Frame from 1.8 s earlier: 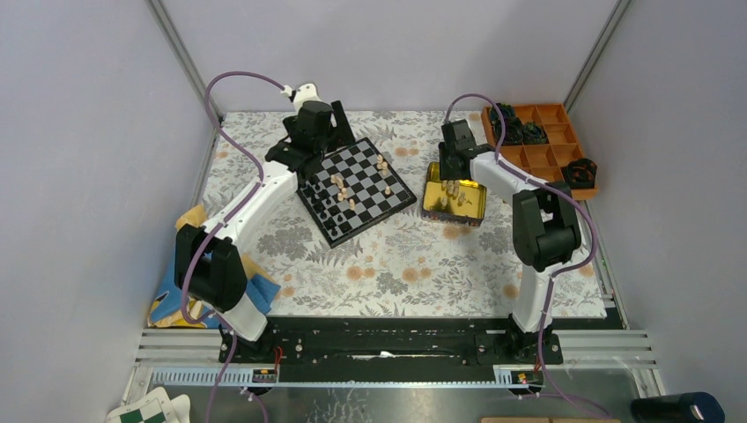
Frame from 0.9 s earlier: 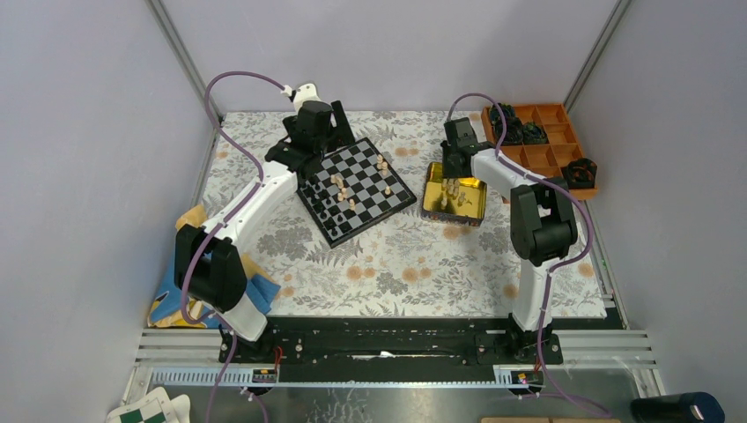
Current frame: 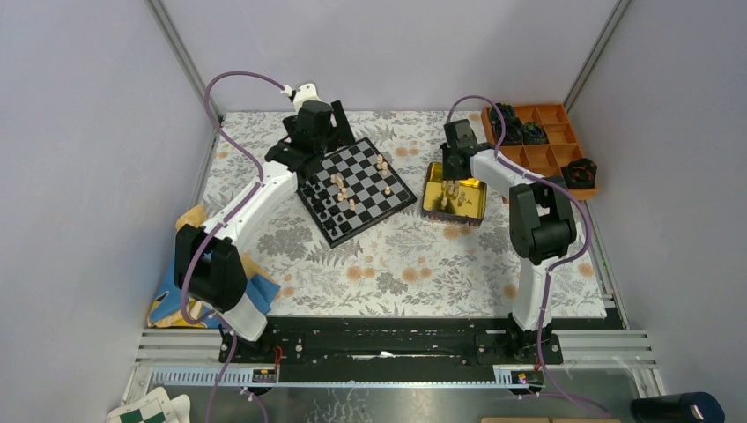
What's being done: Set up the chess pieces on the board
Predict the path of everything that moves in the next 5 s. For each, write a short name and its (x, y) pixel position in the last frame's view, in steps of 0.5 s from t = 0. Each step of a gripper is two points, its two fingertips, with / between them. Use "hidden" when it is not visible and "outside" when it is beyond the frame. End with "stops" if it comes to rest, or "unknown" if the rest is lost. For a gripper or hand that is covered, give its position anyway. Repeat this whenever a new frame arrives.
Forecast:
light wooden chess piece: (452, 187) (452, 187) (452, 187) (455, 174) hidden hidden (400, 172) (396, 174) stops
right gripper: (448, 182)/(456, 182) (448, 183)/(455, 183) (449, 183)/(456, 183) (452, 171)/(459, 171) (435, 154)/(442, 154) (409, 164)/(416, 163) (400, 168)/(408, 167) (393, 171)/(400, 170) (390, 173)/(397, 172) stops

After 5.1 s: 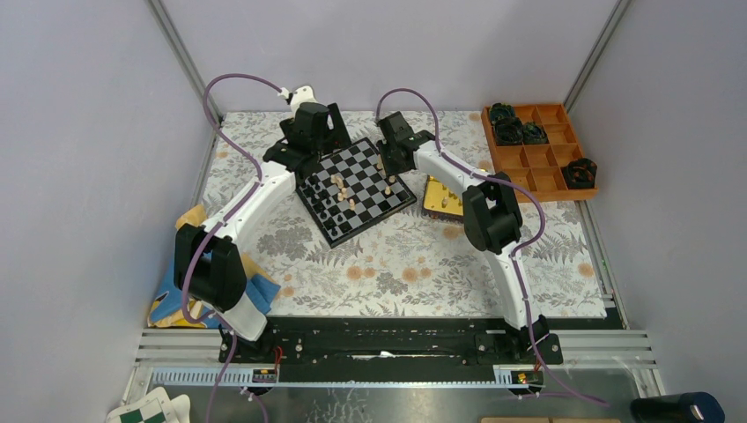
right gripper: (386, 175)/(399, 173) (390, 171)/(404, 168) (427, 166)/(443, 166) (449, 179)/(464, 179) (456, 180)/(471, 180) (455, 182)/(469, 182) stops

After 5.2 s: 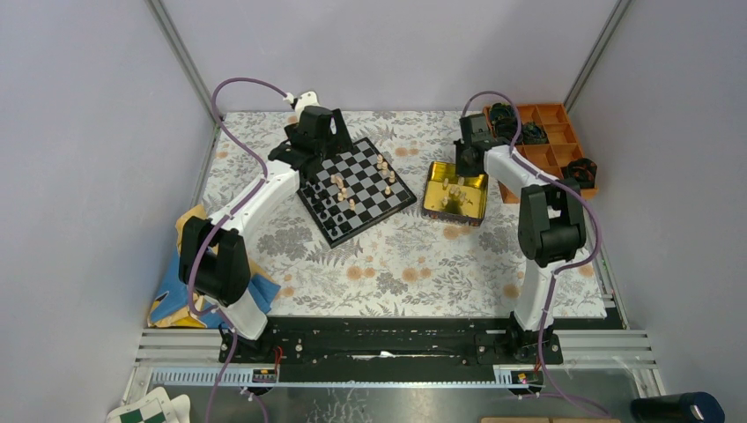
light wooden chess piece: (461, 180) (460, 166) hidden hidden (400, 181) stops
left gripper: (288, 126)/(336, 111) (288, 129)/(336, 113) (286, 130)/(334, 113) (285, 131)/(333, 113) (285, 131)/(333, 113) (285, 131)/(333, 113) (285, 131)/(333, 113) (285, 131)/(333, 114) (286, 131)/(334, 115) (287, 109)/(334, 95) (283, 95)/(328, 79)
right gripper: (459, 176)/(466, 176) (455, 164)/(462, 164) (415, 161)/(422, 160) (402, 173)/(409, 172) (398, 177)/(405, 176) (395, 180)/(402, 179) (393, 181)/(400, 180) (392, 182)/(401, 179) (391, 181)/(403, 178) (395, 170)/(409, 168) (416, 169)/(431, 169)

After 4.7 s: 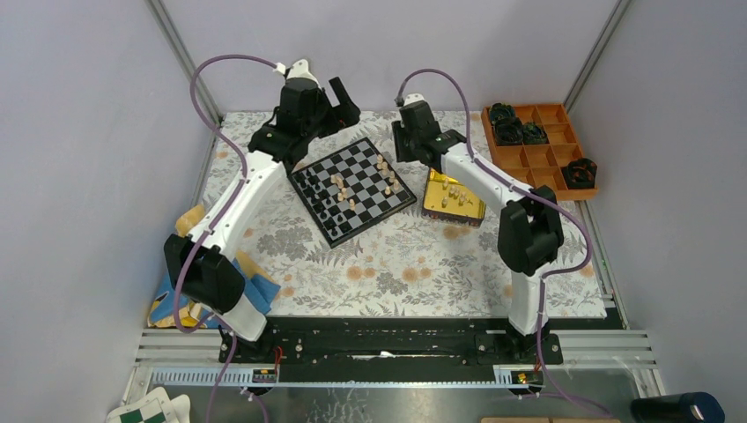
left gripper: (287, 91)/(334, 79) (280, 98)/(322, 78) (280, 103)/(319, 81) (279, 106)/(318, 83) (279, 109)/(317, 86) (278, 112)/(315, 89) (278, 115)/(314, 92) (276, 127)/(315, 106) (272, 155)/(314, 133) (275, 155)/(320, 137) (278, 155)/(325, 140)
right gripper: (398, 161)/(413, 160) (430, 175)/(446, 176) (430, 175)/(445, 177) (436, 184)/(448, 185) (438, 187)/(449, 188) (439, 187)/(448, 188) (440, 187)/(447, 188) (439, 179)/(446, 180) (428, 152)/(435, 153) (415, 168)/(422, 168) (401, 184)/(408, 184)

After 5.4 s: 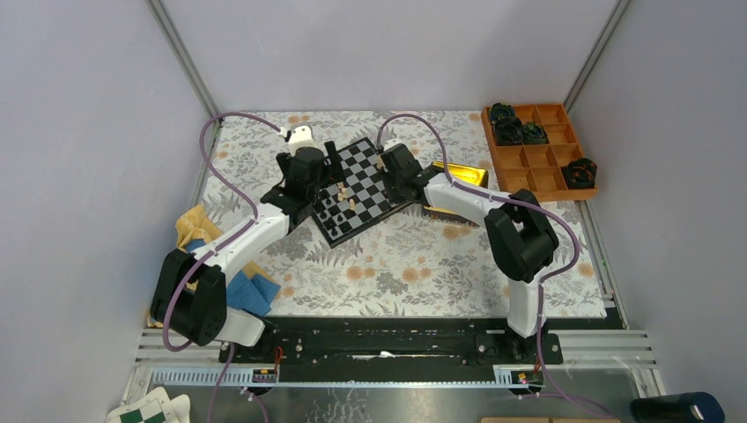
right gripper: (391, 196)/(398, 195) (390, 197)/(397, 196) (389, 198)/(396, 197) (390, 199)/(399, 197) (392, 199)/(402, 197) (394, 199)/(407, 196) (424, 195)/(438, 195) (453, 192)/(468, 194) stops

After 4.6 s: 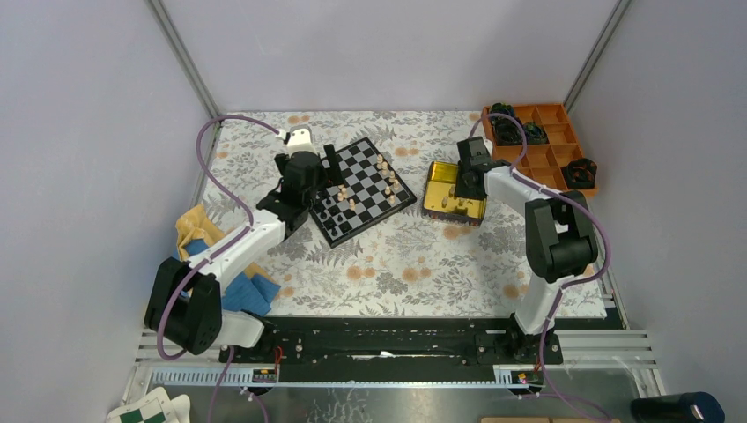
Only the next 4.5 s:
right gripper: (456, 196)/(472, 199) (457, 195)/(470, 196) (458, 194)/(469, 195) (460, 191)/(470, 192) (462, 184)/(473, 185) (458, 179)/(471, 181) (452, 179)/(468, 180) (458, 189)/(473, 191) stops

